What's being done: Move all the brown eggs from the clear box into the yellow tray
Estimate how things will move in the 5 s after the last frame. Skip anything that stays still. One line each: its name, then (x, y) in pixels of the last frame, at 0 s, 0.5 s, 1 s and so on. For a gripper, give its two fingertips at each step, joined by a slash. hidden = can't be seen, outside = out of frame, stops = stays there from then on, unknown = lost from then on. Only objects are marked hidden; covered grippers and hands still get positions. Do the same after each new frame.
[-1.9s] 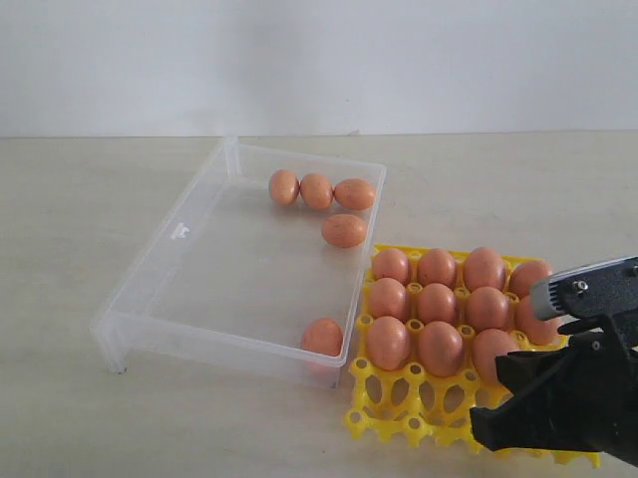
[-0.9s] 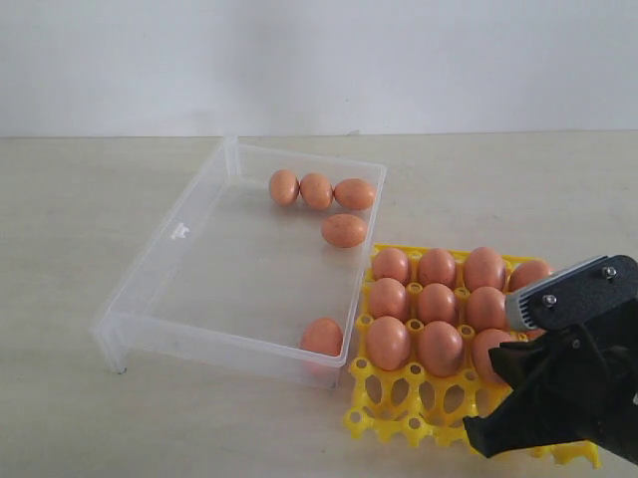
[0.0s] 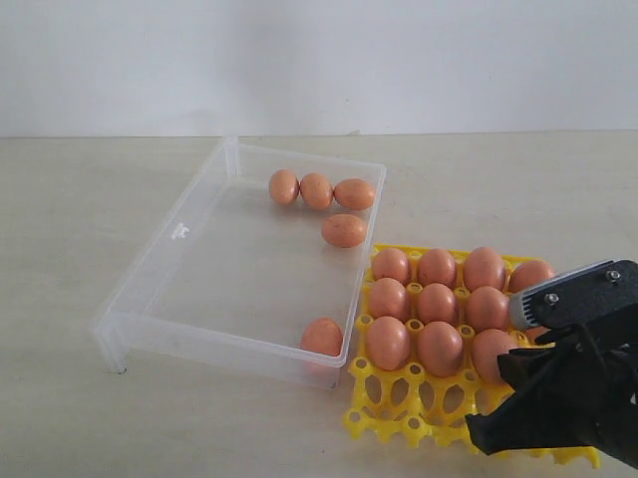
brown egg: (496, 356) (501, 344) (503, 341) (502, 343) stops
robot's right gripper: (506, 359)/(506, 359) (512, 396)/(512, 396) (507, 366)/(507, 366) (485, 308)/(485, 308) (267, 182)/(267, 182) (329, 265)/(341, 205) (334, 263)/(334, 199) (340, 244)/(343, 212) (337, 232)/(341, 212) (330, 243)/(342, 202) (339, 241)/(349, 211)

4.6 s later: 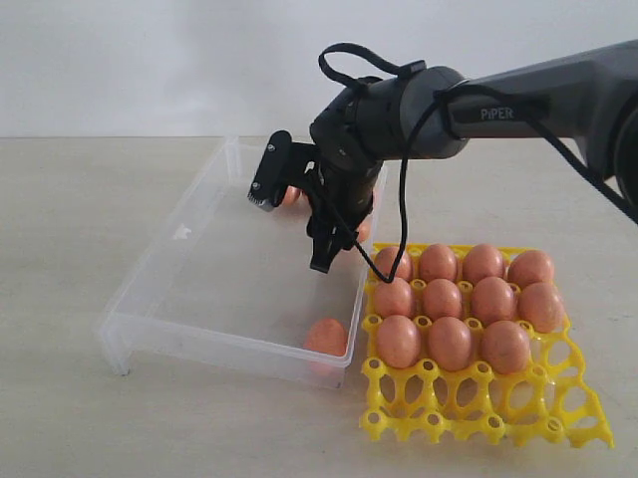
brown egg: (349, 229) (349, 231) (338, 228) (337, 187) (554, 114) (611, 294) (591, 341) (562, 326) (559, 335) (556, 342) (558, 345)
robot's right gripper: (332, 240)/(342, 206) (339, 241)/(349, 212) (326, 236)/(342, 209) (248, 187)/(276, 166) (526, 119)/(579, 120) (590, 307)/(636, 315) (561, 342)/(609, 333) (542, 327)/(588, 318) (539, 339)/(586, 329) (531, 334)/(596, 319) (518, 224)/(576, 210)

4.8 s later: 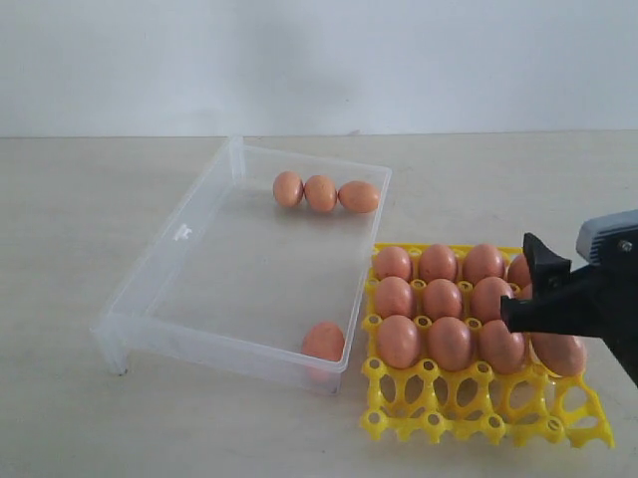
brown egg: (359, 196) (359, 196) (359, 196) (359, 196) hidden hidden hidden hidden hidden hidden (299, 144)
robot's right gripper: (529, 244)/(601, 230) (518, 101)/(520, 100) (297, 233)/(298, 232) (284, 251)/(316, 223) (328, 220)/(339, 180) (355, 213)/(369, 176) (360, 209)/(378, 174) (358, 220)/(376, 186) (360, 216)/(375, 188) (324, 198)/(348, 176) (289, 160)/(323, 144)

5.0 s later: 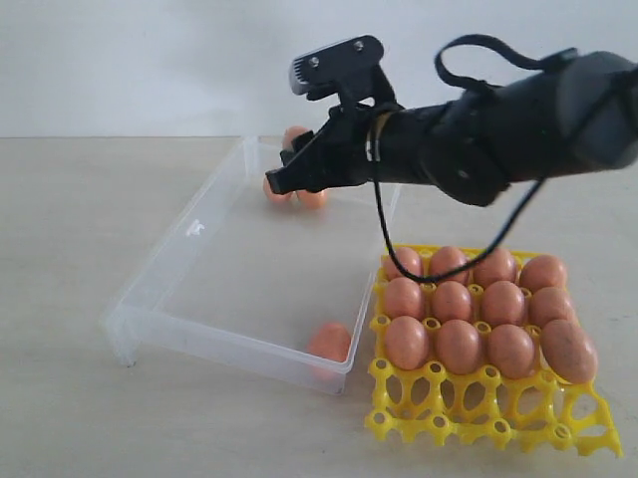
brown egg: (299, 144) (397, 158) (397, 233) (398, 308) (399, 383) (398, 386) (398, 388) (399, 389) (392, 385) stops
brown egg: (312, 191) (328, 193) stops
robot's right gripper: (289, 160)/(323, 144) (375, 177)/(416, 165) (455, 422)/(491, 395) (391, 398)/(424, 373) (382, 403)/(414, 376) (379, 407)/(418, 372) (378, 378)/(418, 344) (428, 388)/(428, 388) (424, 400)/(425, 400) (437, 387)/(438, 387) (429, 381)/(429, 381)

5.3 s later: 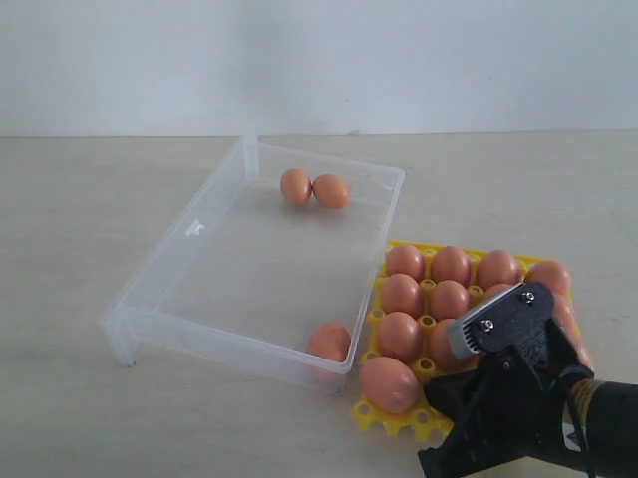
brown egg: (331, 191) (331, 191) (331, 191) (331, 191) (331, 191) (331, 191) hidden (337, 197) hidden (305, 214) (331, 186)
robot's right gripper: (430, 393)/(430, 393) (411, 374)/(411, 374) (432, 300)/(432, 300) (398, 168)/(398, 168) (285, 215)/(314, 187) (286, 207)/(303, 171) (326, 208)/(345, 176) (328, 216)/(346, 188) (328, 229)/(349, 203) (254, 243)/(282, 227) (296, 154)/(328, 145)

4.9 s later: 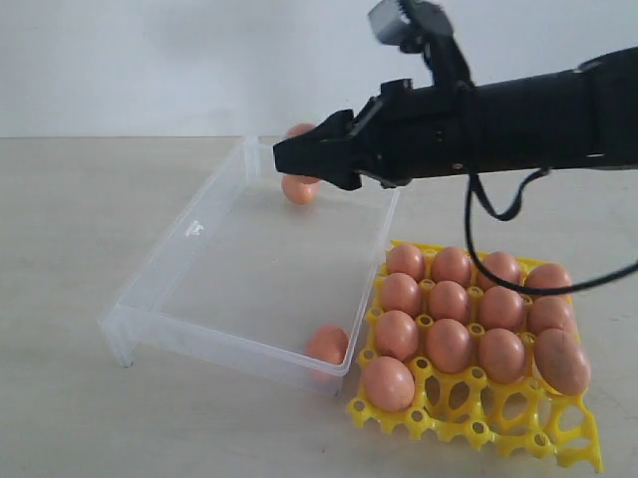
brown egg: (303, 152) (444, 321) (494, 393) (474, 389) (453, 384) (441, 384) (446, 393) (449, 398) stops
robot's right gripper: (280, 156)/(312, 148) (458, 349)/(499, 327) (470, 403)/(511, 380) (422, 388)/(458, 368) (411, 397)/(444, 372) (413, 399)/(446, 367) (403, 394)/(440, 356) (350, 82)/(352, 81) (336, 186)/(337, 185) (284, 235)/(291, 227) (281, 204)/(307, 187)

